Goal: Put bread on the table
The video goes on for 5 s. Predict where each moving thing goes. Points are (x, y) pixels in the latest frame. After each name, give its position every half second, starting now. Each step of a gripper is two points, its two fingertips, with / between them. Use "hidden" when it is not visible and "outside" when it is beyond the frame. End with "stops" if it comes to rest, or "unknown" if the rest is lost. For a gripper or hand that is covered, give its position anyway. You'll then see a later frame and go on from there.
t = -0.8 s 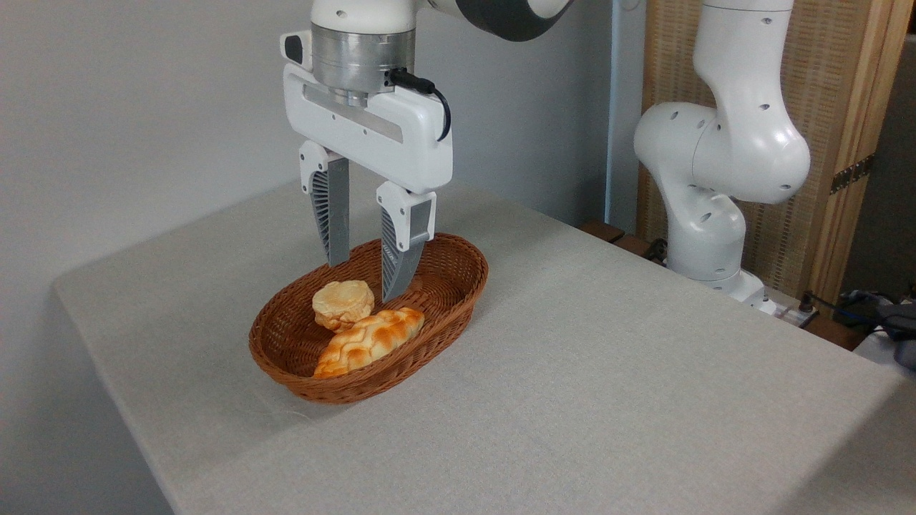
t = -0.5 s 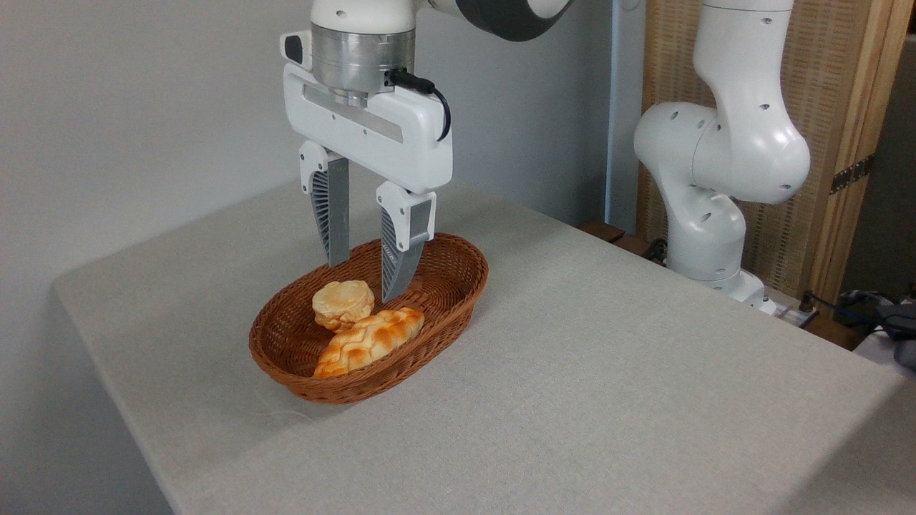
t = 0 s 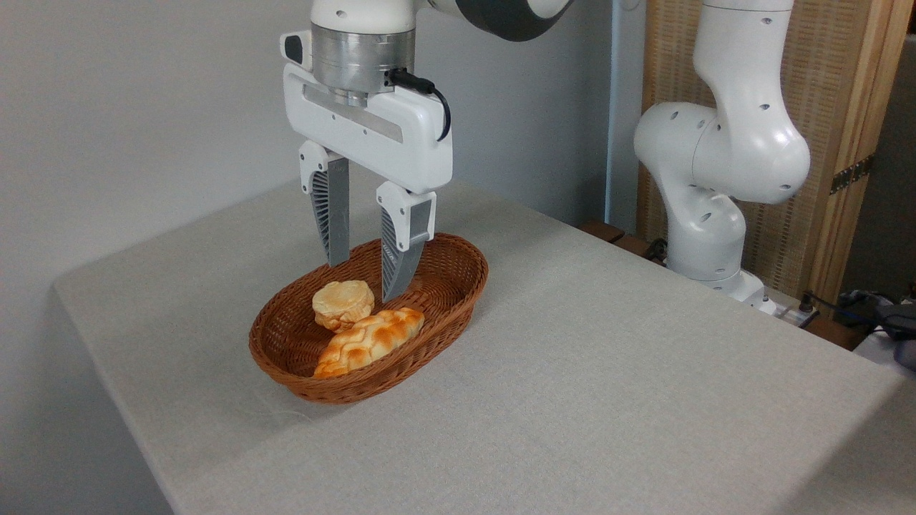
small round pale bread roll: (343, 305) (343, 305) (343, 305) (343, 305) (343, 305) (343, 305) (343, 305) (343, 305) (334, 294) (348, 303) (389, 344)
robot gripper: (338, 265)/(389, 300) (339, 263)/(391, 300) (340, 264)/(374, 302) (341, 265)/(357, 304) (345, 272)/(346, 312) (351, 282)/(345, 322) (351, 283)/(345, 322) (348, 292)/(343, 316) (338, 278)/(336, 300) (345, 284)/(354, 306) (379, 321)/(400, 347)

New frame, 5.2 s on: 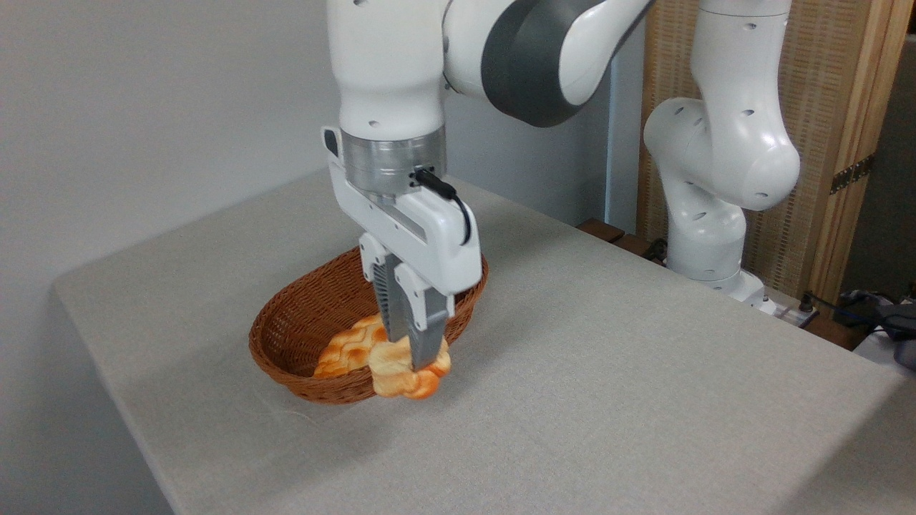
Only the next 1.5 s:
small round pale bread roll: (409, 366) (431, 391) (441, 406) (442, 411)
robot gripper: (396, 340)/(421, 369) (409, 357)/(440, 388) (401, 350)/(439, 388) (388, 339)/(426, 379)

